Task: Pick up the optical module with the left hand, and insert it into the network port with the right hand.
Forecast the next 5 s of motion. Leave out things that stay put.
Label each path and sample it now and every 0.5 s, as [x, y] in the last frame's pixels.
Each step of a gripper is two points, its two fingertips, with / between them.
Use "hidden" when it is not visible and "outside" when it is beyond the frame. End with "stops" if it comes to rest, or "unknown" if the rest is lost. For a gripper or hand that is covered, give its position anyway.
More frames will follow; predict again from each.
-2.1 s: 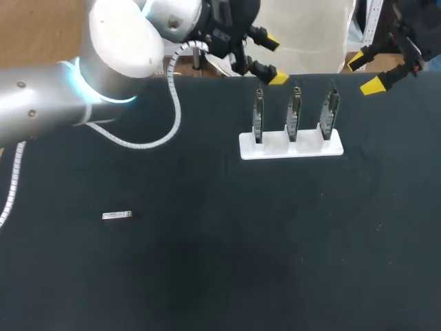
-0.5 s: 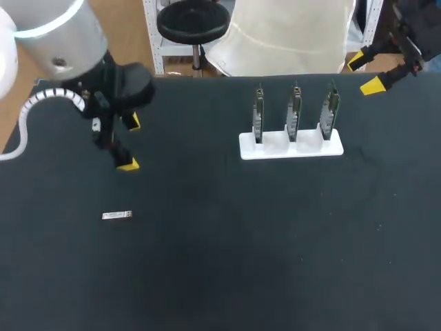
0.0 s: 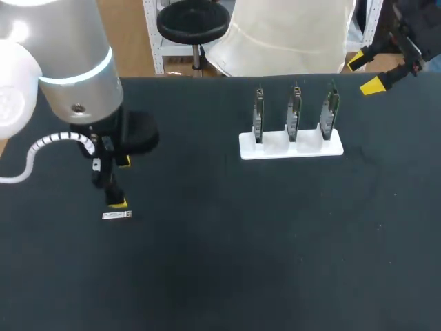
small silver optical module: [117, 215] [117, 215] [117, 215] [117, 215] [117, 215] [117, 215] [117, 215] [117, 215] [118, 217] [122, 218] [138, 178]
robot's left gripper: [124, 165]/[121, 202] [118, 185]/[114, 222] [116, 197]/[113, 235] [110, 202]/[110, 240] [107, 205]/[108, 243] [108, 206]/[109, 242] [109, 208]/[110, 243] [107, 209]/[107, 244] [106, 215]/[107, 238] [108, 222]/[108, 227] [127, 187]/[128, 191]

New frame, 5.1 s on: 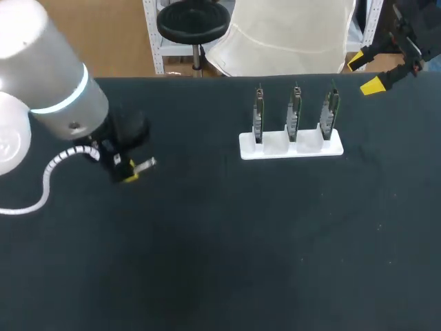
small silver optical module: [142, 168] [171, 96] [217, 59] [266, 38] [297, 39] [323, 44] [338, 52] [341, 54] [344, 60] stops
robot's left gripper: [131, 173]/[132, 178] [161, 104]/[163, 109] [208, 63]/[210, 68] [262, 45]/[263, 50] [305, 47]/[306, 52] [328, 50]/[329, 54] [334, 61]/[335, 65] [338, 65]/[339, 69] [341, 71]/[342, 75] stops

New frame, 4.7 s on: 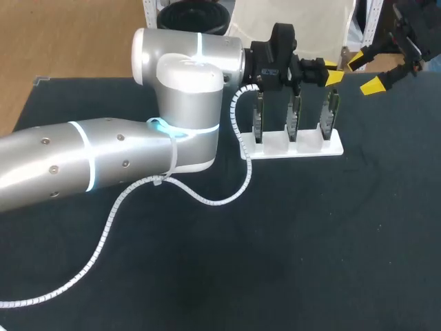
robot's left gripper: [339, 71]/[340, 75] [338, 71]/[339, 75] [339, 71]/[340, 75] [339, 71]/[340, 75] [339, 71]/[340, 75] [339, 71]/[340, 75] [339, 71]/[340, 75] [339, 71]/[340, 75] [339, 71]/[340, 75] [338, 70]/[341, 76] [333, 60]/[343, 86]
robot's right gripper: [361, 90]/[350, 68] [361, 90]/[350, 68] [361, 86]/[351, 63] [358, 68]/[348, 43] [356, 66]/[343, 40] [352, 64]/[338, 39] [350, 67]/[336, 42] [348, 66]/[334, 41] [342, 57]/[338, 49] [339, 54]/[337, 51] [340, 54]/[337, 50]

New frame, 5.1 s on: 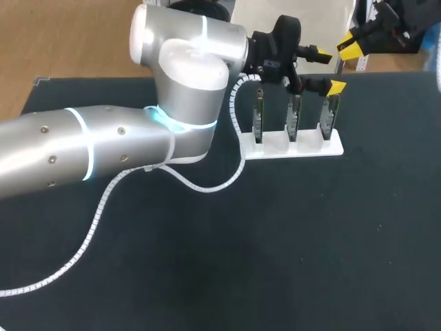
small silver optical module: [341, 60] [340, 60] [339, 59] [339, 59] [339, 59] [340, 59] [339, 59] [341, 59] [340, 63] [339, 67] [338, 70]
robot's left gripper: [330, 60]/[341, 86] [320, 69]/[331, 94] [321, 72]/[332, 96] [321, 76]/[332, 99] [320, 80]/[331, 102] [321, 81]/[332, 104] [320, 83]/[330, 105] stops
robot's right gripper: [340, 55]/[338, 51] [339, 54]/[337, 50] [338, 53]/[336, 49] [338, 52]/[336, 48] [339, 52]/[336, 48] [339, 52]/[337, 48] [338, 52]/[336, 48] [339, 52]/[337, 48] [340, 54]/[338, 50] [339, 61]/[337, 57] [339, 66]/[337, 63]

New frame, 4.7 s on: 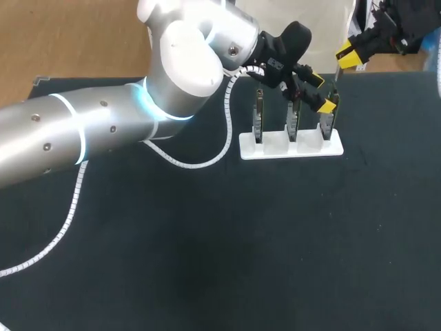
small silver optical module: [339, 68] [338, 72] [337, 75] [336, 76] [337, 77] [337, 77] [336, 78] [336, 79] [336, 80] [336, 81] [336, 84]
robot's right gripper: [339, 63]/[337, 59] [339, 68]/[337, 64] [337, 70]/[335, 67] [337, 72]/[335, 68] [336, 74]/[335, 70] [337, 72]/[335, 68] [337, 72]/[336, 68] [337, 72]/[335, 68] [336, 74]/[334, 70] [336, 76]/[334, 72] [340, 80]/[332, 62]

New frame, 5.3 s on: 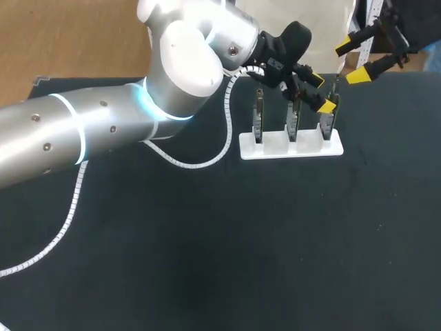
small silver optical module: [336, 86] [336, 86] [336, 86] [336, 86] [336, 86] [335, 89] [334, 93] [333, 98] [333, 100] stops
robot's right gripper: [347, 78]/[336, 53] [362, 70]/[349, 46] [349, 58]/[345, 51] [336, 60]/[336, 60] [335, 65]/[335, 65] [335, 70]/[335, 70] [333, 76]/[333, 76] [332, 81]/[332, 81] [331, 83]/[331, 83] stops

